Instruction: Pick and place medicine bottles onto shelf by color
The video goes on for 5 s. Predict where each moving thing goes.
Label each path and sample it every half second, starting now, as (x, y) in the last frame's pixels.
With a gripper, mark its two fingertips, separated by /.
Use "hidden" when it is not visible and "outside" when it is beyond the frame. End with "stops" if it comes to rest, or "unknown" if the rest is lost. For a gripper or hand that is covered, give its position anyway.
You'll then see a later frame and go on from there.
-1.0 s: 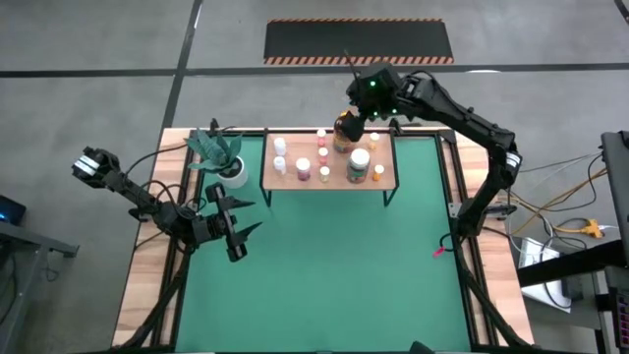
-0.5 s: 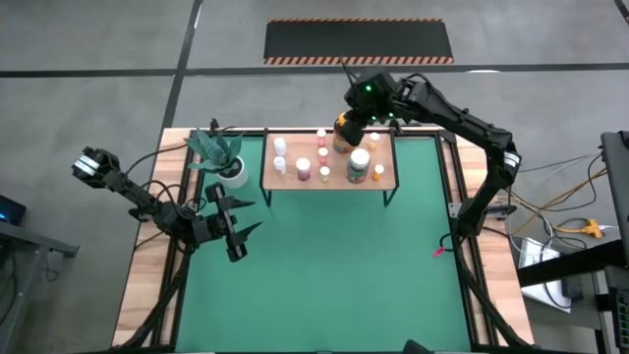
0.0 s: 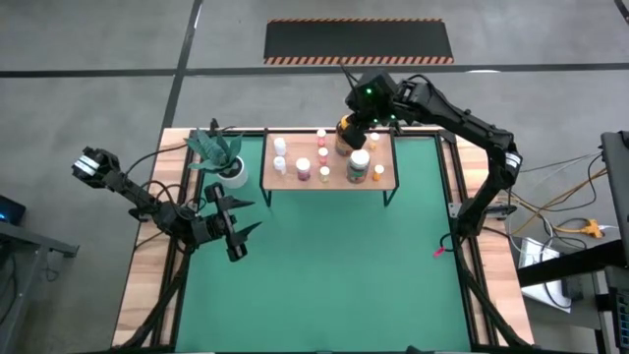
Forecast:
robot's left gripper: (254, 205)/(260, 222) (254, 204)/(260, 221) (254, 204)/(260, 222) (254, 204)/(260, 222) (254, 204)/(260, 222) (266, 222)/(265, 240) (296, 220)/(298, 236) (291, 235)/(291, 249) (288, 251)/(287, 264) (288, 241)/(288, 254) (260, 223)/(260, 236)
robot's right gripper: (347, 122)/(347, 121) (347, 120)/(347, 120) (363, 150)/(363, 150) (354, 157)/(354, 157) (353, 155)/(353, 155) (352, 191)/(352, 191) (350, 192)/(350, 192) (365, 224)/(365, 223) (365, 250)/(365, 250) (368, 249)/(368, 249) (391, 234)/(391, 234)

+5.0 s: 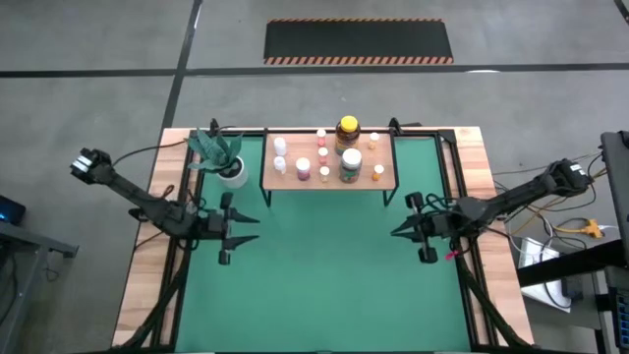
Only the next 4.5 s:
robot's left gripper: (260, 223)/(260, 236) (250, 217)/(250, 222) (246, 215)/(246, 216) (248, 216)/(248, 218) (250, 218)/(251, 220) (252, 220)/(252, 222) (253, 221)/(253, 223) (254, 222)/(254, 224) stops
robot's right gripper: (391, 234)/(391, 234) (404, 217)/(404, 217) (409, 201)/(409, 201) (399, 208)/(399, 208) stops

